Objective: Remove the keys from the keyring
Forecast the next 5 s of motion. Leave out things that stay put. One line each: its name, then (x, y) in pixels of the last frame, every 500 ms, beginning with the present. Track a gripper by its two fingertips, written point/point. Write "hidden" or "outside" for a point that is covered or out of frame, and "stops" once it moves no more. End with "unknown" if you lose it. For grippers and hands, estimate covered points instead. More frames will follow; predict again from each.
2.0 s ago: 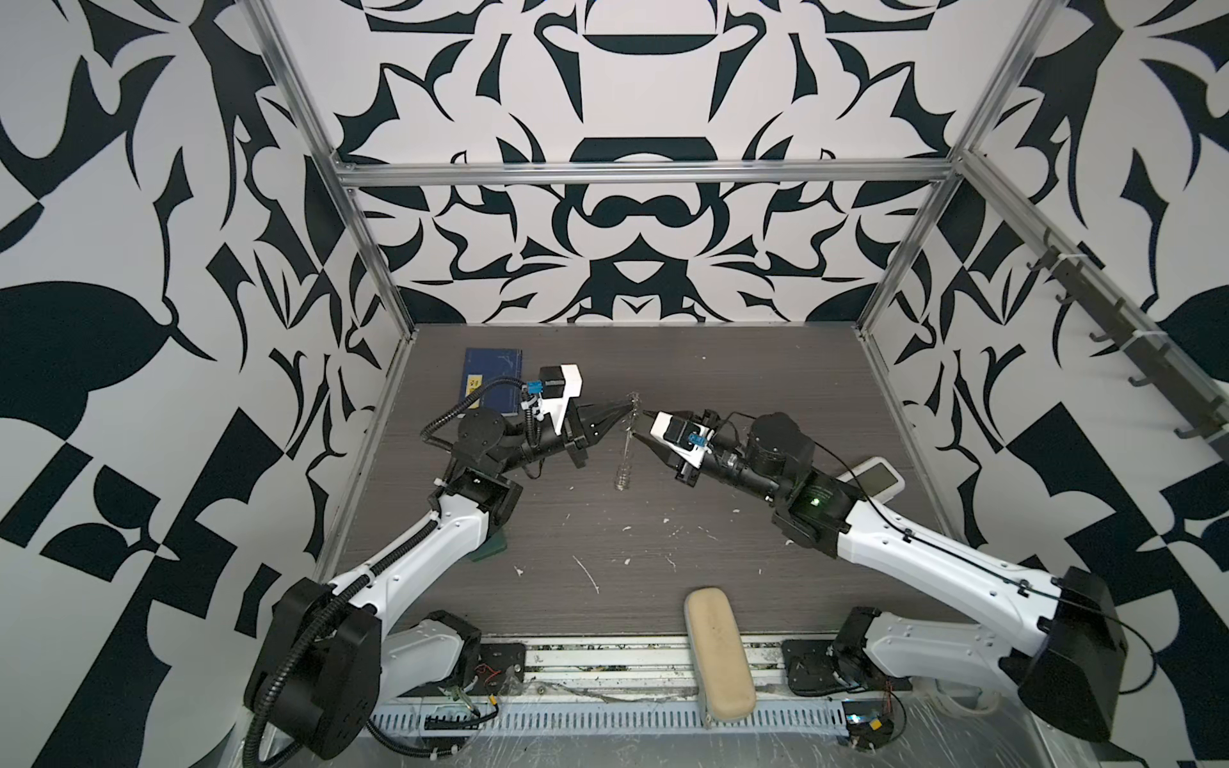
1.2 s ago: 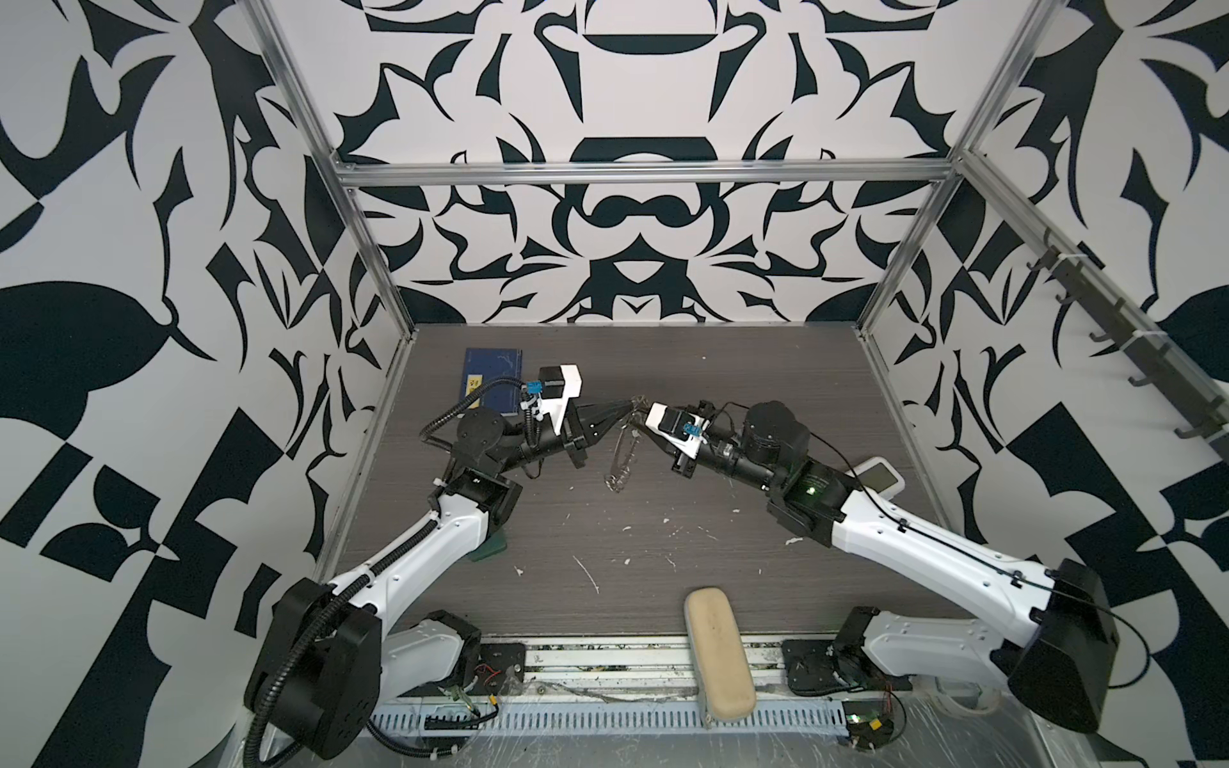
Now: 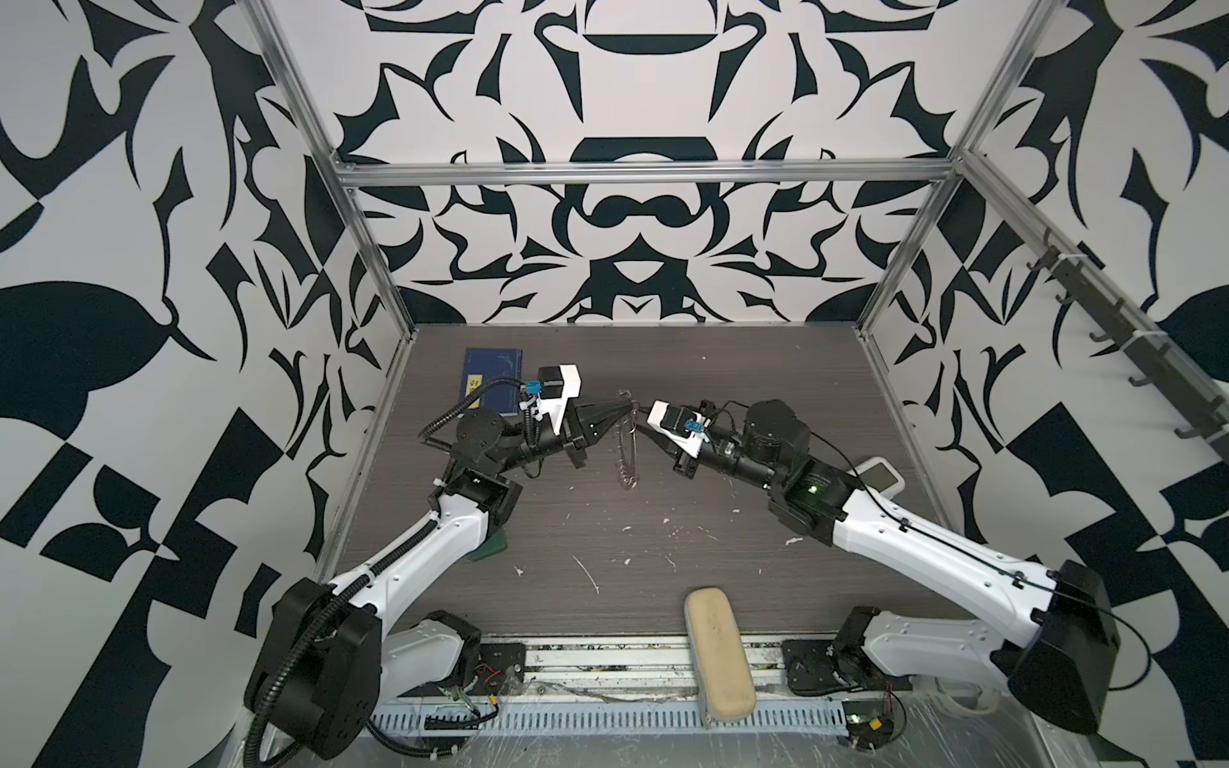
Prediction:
robot's right gripper: (634, 425)/(640, 411) (633, 419)/(639, 406) (638, 412)/(643, 403) (637, 414)/(644, 401) (634, 413)/(637, 407) (636, 412)/(636, 411) (639, 417)/(639, 417) (645, 414)/(645, 414) (650, 414)/(650, 414) (650, 409)/(650, 409) (653, 402)/(653, 402)

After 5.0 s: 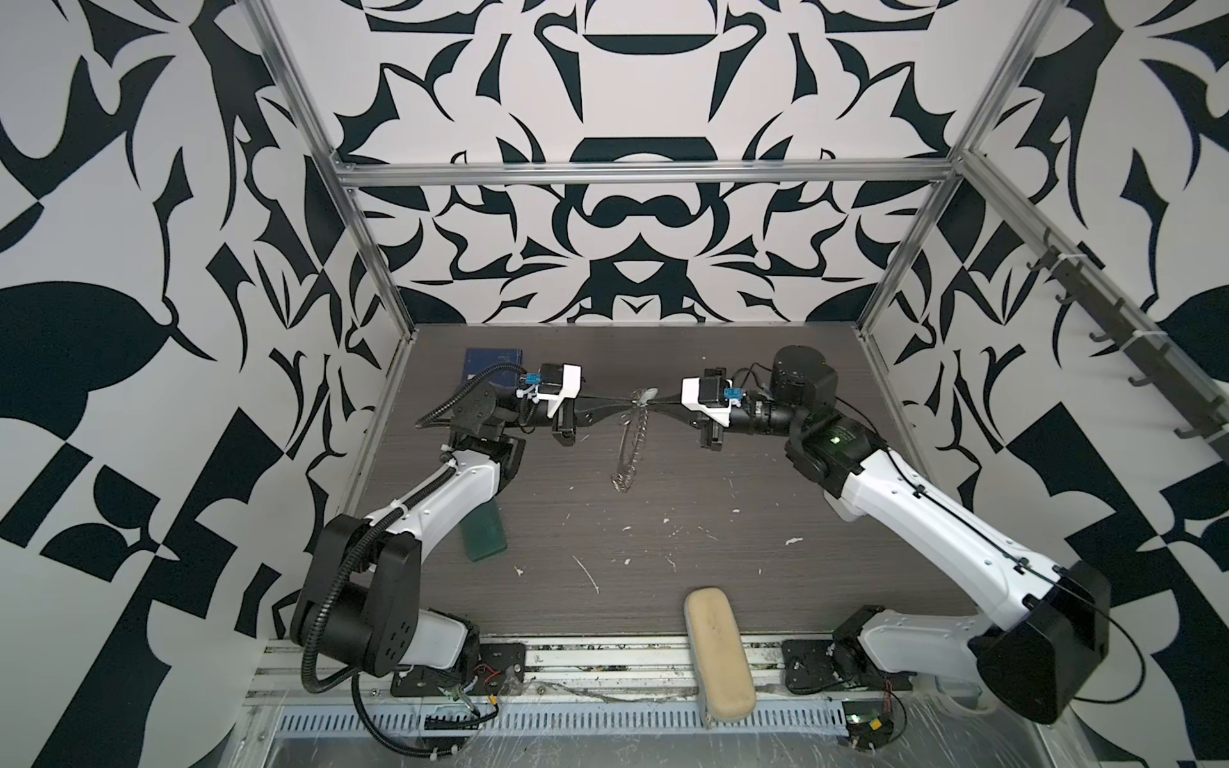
large flat metal ring edged with small keyrings: (630, 445) (628, 442) (631, 427) (639, 417) (647, 414) (648, 407) (645, 400) (636, 391) (637, 393) (639, 400) (644, 432)
key with pale green head: (647, 396) (645, 392) (637, 380) (639, 366) (649, 357) (652, 349) (647, 340) (640, 333) (641, 334) (648, 345) (652, 377)
robot's left gripper: (630, 402)/(630, 402) (629, 399)/(629, 399) (629, 389)/(629, 389) (631, 369)/(631, 369) (641, 360)/(641, 360) (644, 353)/(644, 353) (642, 348)/(642, 348) (636, 343)/(636, 343) (640, 348)/(640, 348) (643, 359)/(643, 359) (648, 395)/(648, 395)
robot's right gripper: (653, 402)/(653, 402) (653, 399)/(653, 399) (652, 388)/(652, 388) (656, 369)/(656, 369) (669, 361)/(669, 361) (674, 355)/(674, 355) (667, 345)/(667, 345) (659, 337)/(659, 337) (653, 340)/(653, 340) (659, 353)/(659, 353) (656, 392)/(656, 392)

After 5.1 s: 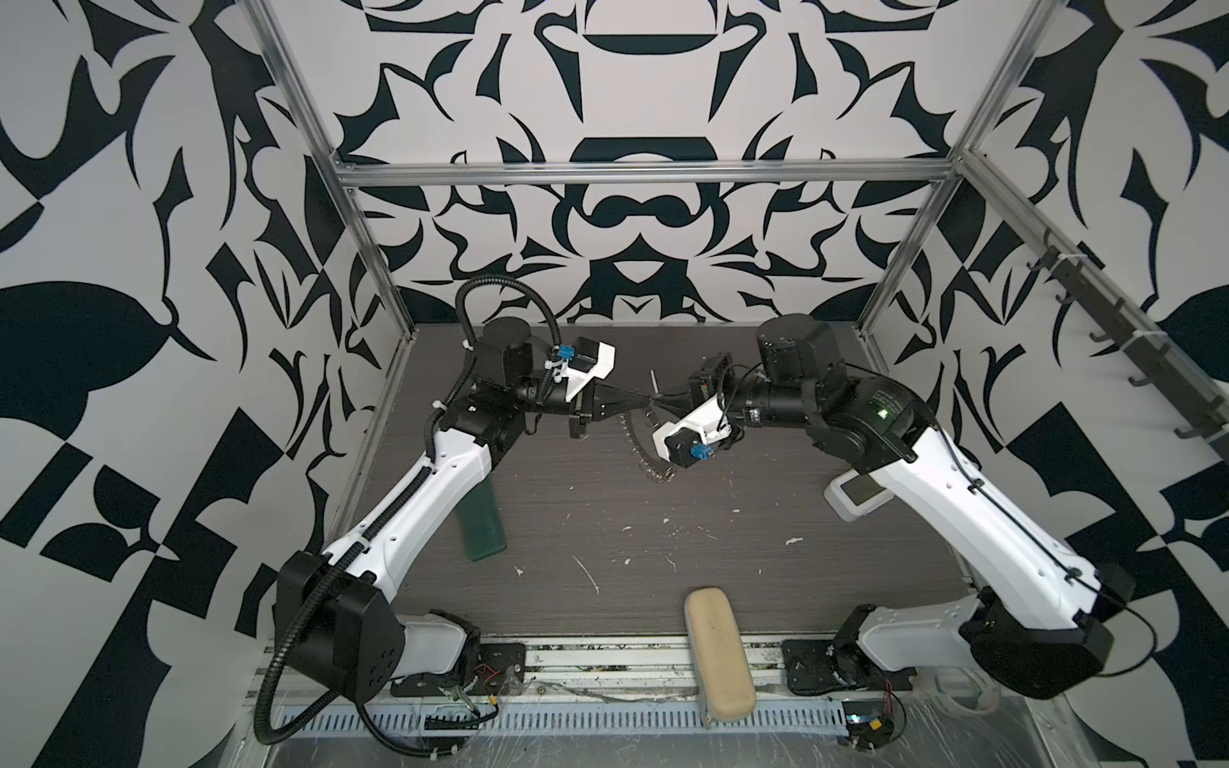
large flat metal ring edged with small keyrings: (645, 440) (663, 441) (670, 424) (670, 420) (672, 417) stops
key with pale green head: (653, 384) (669, 393) (681, 374) (686, 367) stops
robot's left gripper: (649, 401)/(649, 401) (665, 404)/(665, 404) (678, 385)/(678, 385) (683, 376)/(683, 376) (679, 373)/(679, 373) (677, 368)/(677, 368) stops
robot's right gripper: (658, 397)/(658, 397) (671, 402)/(671, 402) (679, 382)/(679, 382) (689, 375)/(685, 369) (700, 383)/(692, 362) (720, 379)/(737, 338) (713, 375)/(723, 362) (705, 395)/(714, 385) (691, 394)/(695, 390) (674, 397)/(677, 393) (674, 386)/(680, 377)

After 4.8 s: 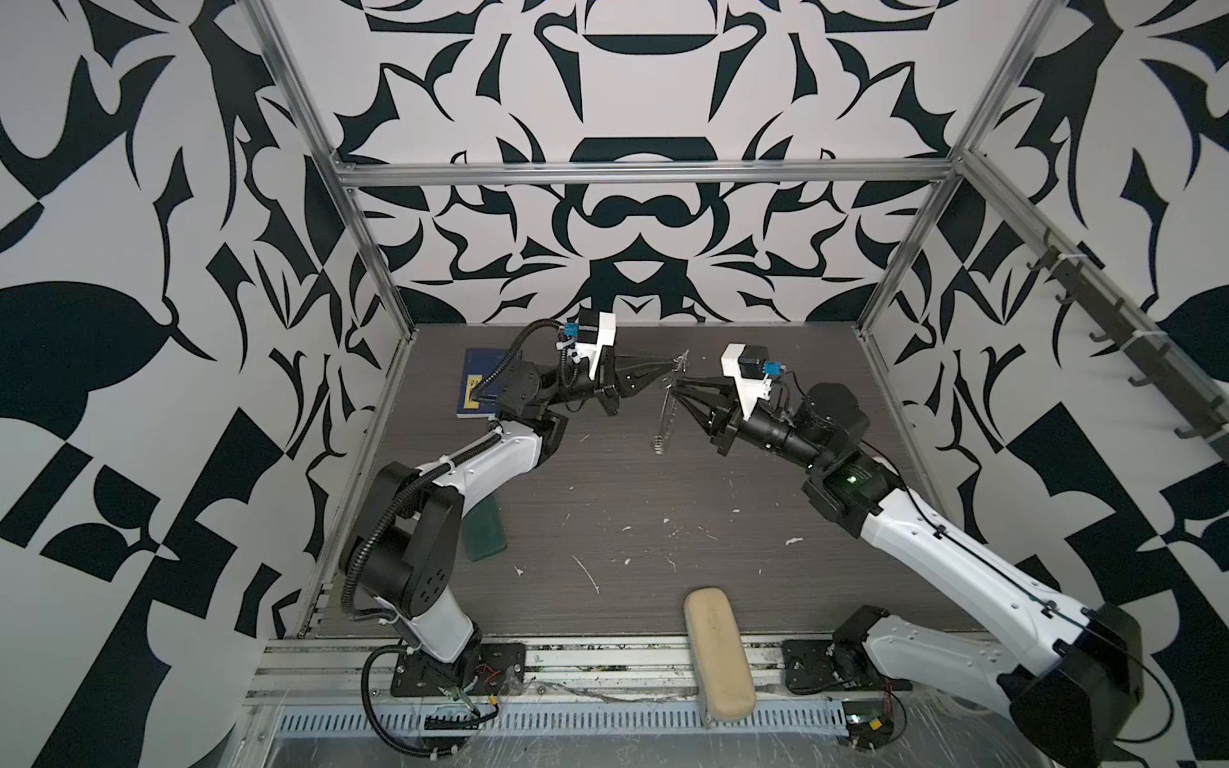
key with pale green head: (682, 359) (680, 358) (677, 356) (671, 357) (670, 349) (684, 352) (688, 353) (688, 351) (673, 354) (664, 352) (662, 344)
robot's left gripper: (671, 361)/(671, 361) (669, 361)/(669, 361) (668, 362)/(668, 362) (665, 361)/(665, 361) (642, 346)/(648, 375) (607, 364)/(615, 380) (674, 372)/(680, 381) (676, 370)/(676, 370) (702, 366)/(702, 366) stops
robot's right gripper: (674, 390)/(678, 383) (674, 382)/(681, 371) (673, 375)/(679, 366) (671, 367)/(671, 367) (673, 362)/(673, 362) (689, 355)/(689, 355) (693, 361)/(693, 361) (691, 360)/(691, 360) (669, 362)/(669, 362) (667, 347)/(667, 347) (663, 339)/(663, 339)

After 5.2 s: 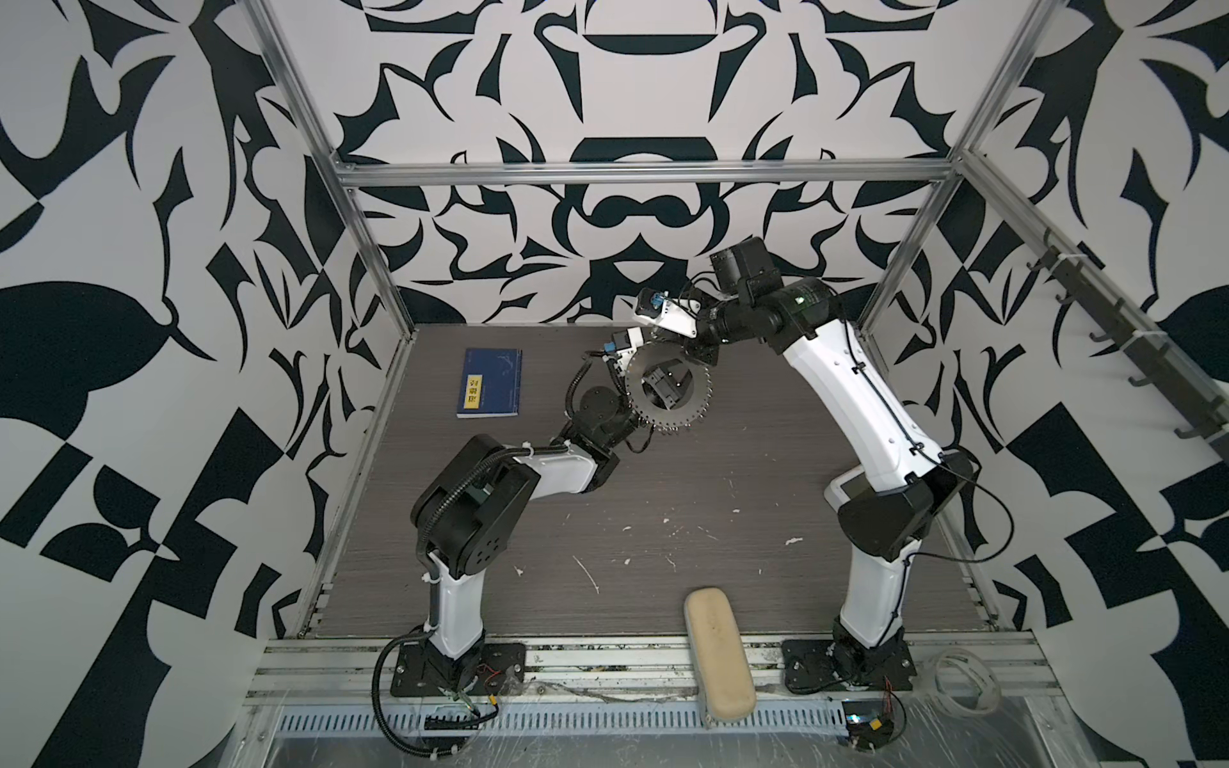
large flat metal ring edged with small keyrings: (668, 388) (665, 387) (659, 386) (659, 389) (654, 396) (681, 369) (677, 386) (670, 413) (662, 439) (659, 460) (659, 476)
key with pale green head: (661, 340) (660, 338) (659, 335) (659, 337) (664, 345) (668, 336) (697, 347) (684, 383) (665, 421) (652, 447) (646, 458)
robot's left gripper: (700, 356)/(700, 356) (698, 354)/(698, 354) (693, 355)/(693, 355) (693, 359)/(693, 359) (679, 367)/(688, 367) (622, 369)/(637, 371) (597, 346)/(616, 357) (616, 351)/(626, 392) (627, 389)/(625, 421) (628, 425)/(622, 454) (632, 441)/(625, 464)
robot's right gripper: (662, 337)/(662, 337) (663, 335)/(663, 335) (664, 334)/(664, 334) (669, 338)/(669, 338) (675, 345)/(675, 345) (681, 351)/(681, 351) (715, 339)/(715, 339) (700, 387)/(700, 387) (676, 420)/(676, 420) (656, 447)/(656, 447) (652, 452)/(652, 452)

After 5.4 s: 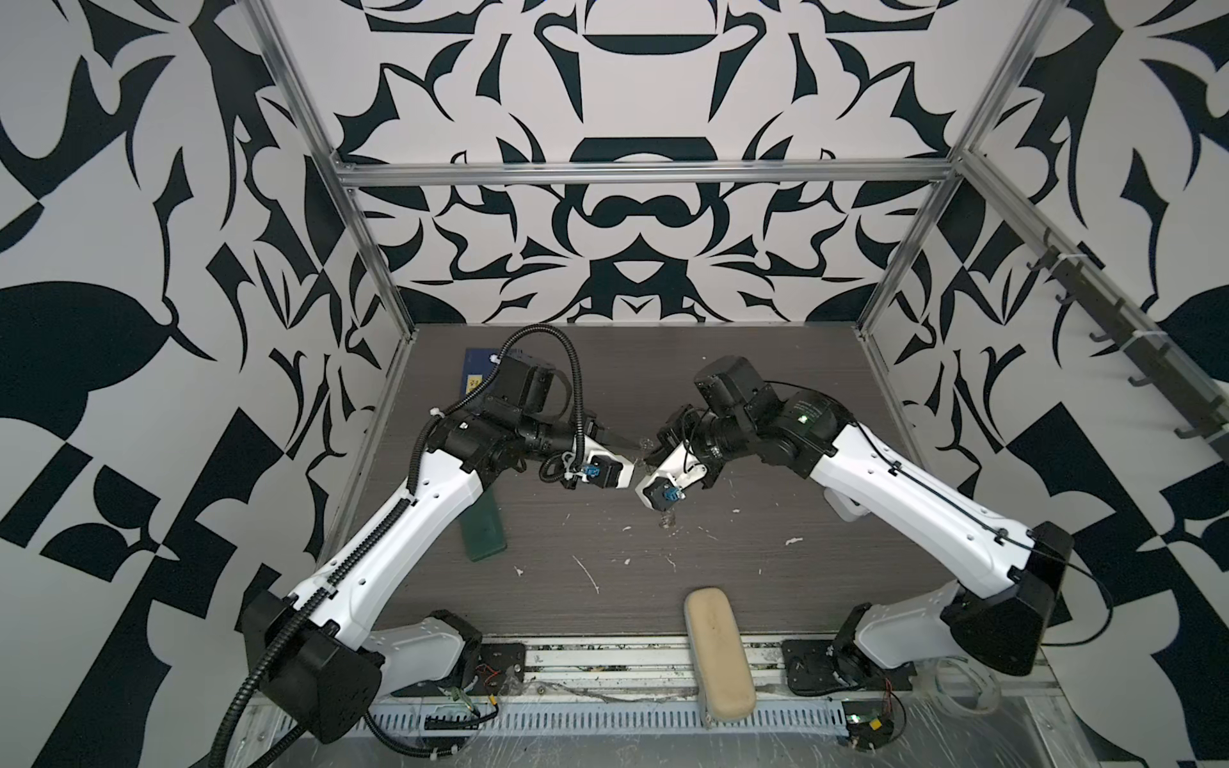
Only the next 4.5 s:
large flat metal ring edged with small keyrings: (659, 488) (634, 492) (630, 484) (649, 491) (643, 480) (637, 466) (636, 470) (636, 465) (634, 465) (644, 471)
key with pale green head: (641, 467) (639, 467) (638, 453) (641, 460) (642, 450) (644, 433) stops
robot's left gripper: (639, 448)/(632, 468) (639, 453)/(635, 465) (638, 456)/(636, 463) (638, 464)/(638, 465) (638, 458)/(638, 458) (637, 439)/(637, 439) (638, 432)/(638, 432) stops
robot's right gripper: (648, 459)/(648, 459) (647, 461)/(647, 461) (647, 461)/(647, 461) (648, 462)/(648, 462) (653, 457)/(653, 457) (653, 444)/(653, 444) (655, 451)/(654, 442) (666, 443)/(666, 428) (671, 418)/(672, 404) (651, 438)/(651, 425)

